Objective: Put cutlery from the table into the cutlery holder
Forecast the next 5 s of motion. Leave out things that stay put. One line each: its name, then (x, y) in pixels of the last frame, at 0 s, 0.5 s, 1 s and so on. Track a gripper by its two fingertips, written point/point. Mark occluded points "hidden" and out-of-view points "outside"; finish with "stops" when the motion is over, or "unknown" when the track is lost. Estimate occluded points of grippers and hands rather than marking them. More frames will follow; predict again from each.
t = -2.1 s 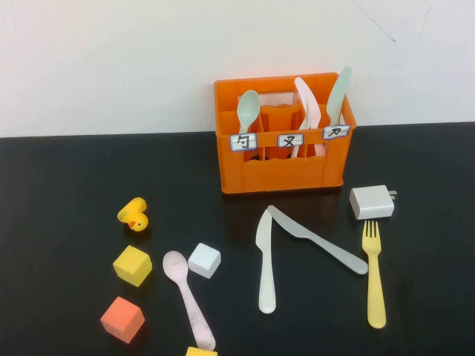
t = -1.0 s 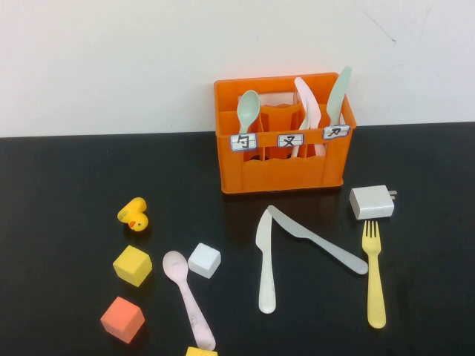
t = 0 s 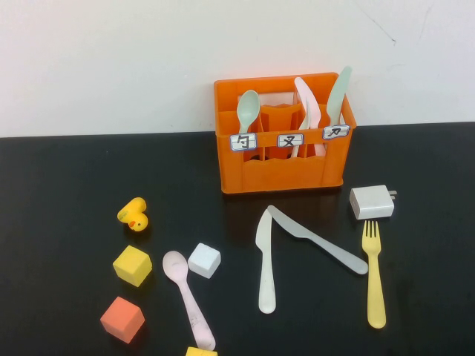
pink plastic spoon: (188, 297) (188, 297) (188, 297) (188, 297) (188, 297) (188, 297) (188, 297) (188, 297) (185, 298) (172, 302) (172, 293)
robot's left gripper: outside outside outside outside (89, 311)/(89, 311) (180, 290)/(180, 290) (186, 299)/(186, 299) (181, 320)/(203, 311) (182, 307)/(211, 299) (176, 297)/(183, 296) (178, 296)/(185, 295)

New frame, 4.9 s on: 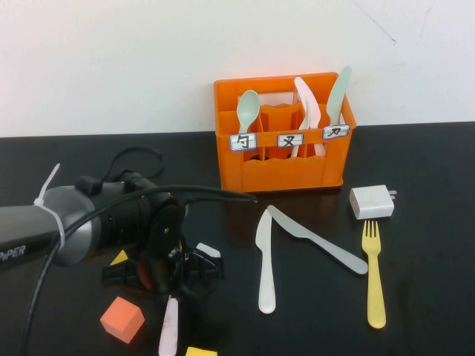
pink plastic spoon: (173, 301) (168, 261) (211, 150) (217, 72) (197, 43) (219, 39) (231, 46) (233, 89) (233, 125) stops
robot's left gripper: (178, 298)/(185, 298) (171, 257)/(179, 256) (213, 148)/(220, 146) (205, 67)/(212, 66) (202, 47)/(207, 45) (226, 29)/(232, 28) (231, 31)/(237, 31) (233, 80)/(239, 80) (219, 45)/(235, 46) (117, 45)/(117, 45) (28, 209)/(28, 209)

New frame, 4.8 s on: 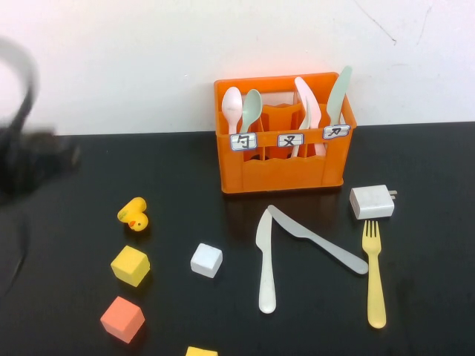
white plastic knife: (266, 261) (266, 261) (266, 261) (266, 261) (266, 261) (266, 261) (264, 260) (264, 238) (263, 215) (265, 180) (277, 91)
robot's left gripper: (59, 140)/(59, 140) (29, 280)/(29, 280) (210, 257)/(210, 257) (289, 256)/(289, 256) (265, 249)/(266, 249) (252, 255)/(280, 256) (257, 263)/(285, 267) (261, 271)/(269, 272) (269, 248)/(277, 248) (263, 201)/(271, 201) (286, 117)/(295, 118)

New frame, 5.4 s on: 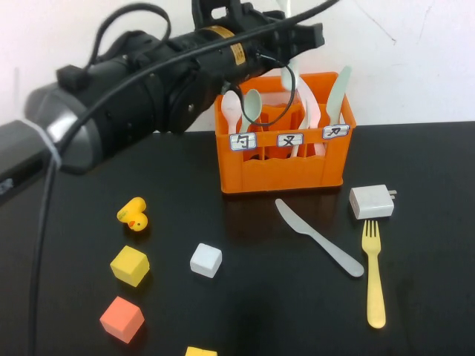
white plastic knife: (286, 21) (309, 32) (321, 42) (327, 64) (331, 94) (335, 125) stops
robot's left gripper: (291, 30)/(299, 28) (313, 55)/(320, 53) (328, 48)/(335, 46) (332, 60)/(340, 60) (326, 70)/(347, 68) (319, 20)/(322, 21) (169, 41)/(169, 41) (97, 204)/(97, 204) (56, 297)/(56, 297) (50, 303)/(50, 303) (48, 302)/(48, 302)
robot's right gripper: outside outside outside outside outside outside (474, 279)/(474, 279) (439, 288)/(439, 288) (388, 267)/(389, 267) (364, 260)/(391, 250) (366, 275)/(388, 265)

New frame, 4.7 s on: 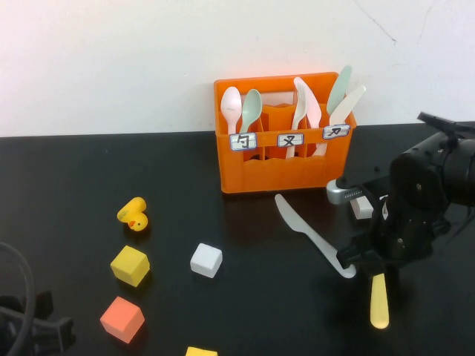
yellow plastic fork: (379, 275) (384, 275) (376, 225) (347, 132) (314, 89) (284, 61) (278, 112) (289, 126) stops
robot's left gripper: (50, 302)/(50, 302) (48, 302)/(48, 302) (43, 298)/(43, 298) (40, 297)/(41, 297) (39, 295)/(39, 295) (38, 295)/(38, 295) (38, 295)/(38, 295) (12, 291)/(12, 291) (1, 297)/(1, 297) (13, 306)/(13, 306) (19, 303)/(19, 303)
robot's right gripper: (365, 272)/(391, 262) (371, 275)/(379, 270) (369, 235)/(377, 230) (327, 101)/(336, 96) (290, 48)/(298, 44) (278, 64)/(287, 61) (258, 86)/(281, 76) (326, 58)/(328, 57) (325, 217)/(325, 217) (315, 248)/(330, 235) (314, 244)/(331, 227)

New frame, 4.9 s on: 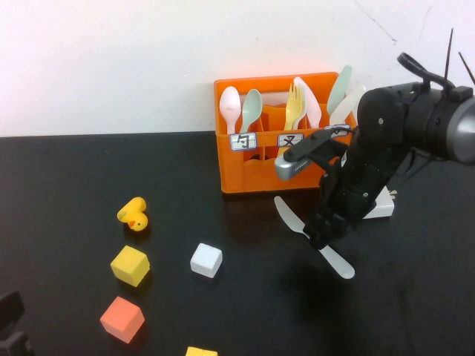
gray plastic knife: (313, 238) (310, 239) (308, 240) (303, 243) (284, 233) (235, 206) (256, 107) (280, 30) (312, 40) (328, 51) (323, 64)
robot's right gripper: (315, 243)/(332, 228) (313, 254)/(329, 236) (309, 267)/(319, 244) (307, 257)/(310, 250) (292, 249)/(296, 242) (245, 218)/(249, 211) (222, 105)/(228, 98) (279, 42)/(287, 37) (320, 54)/(329, 51) (324, 69)/(333, 66) (319, 82)/(328, 80)

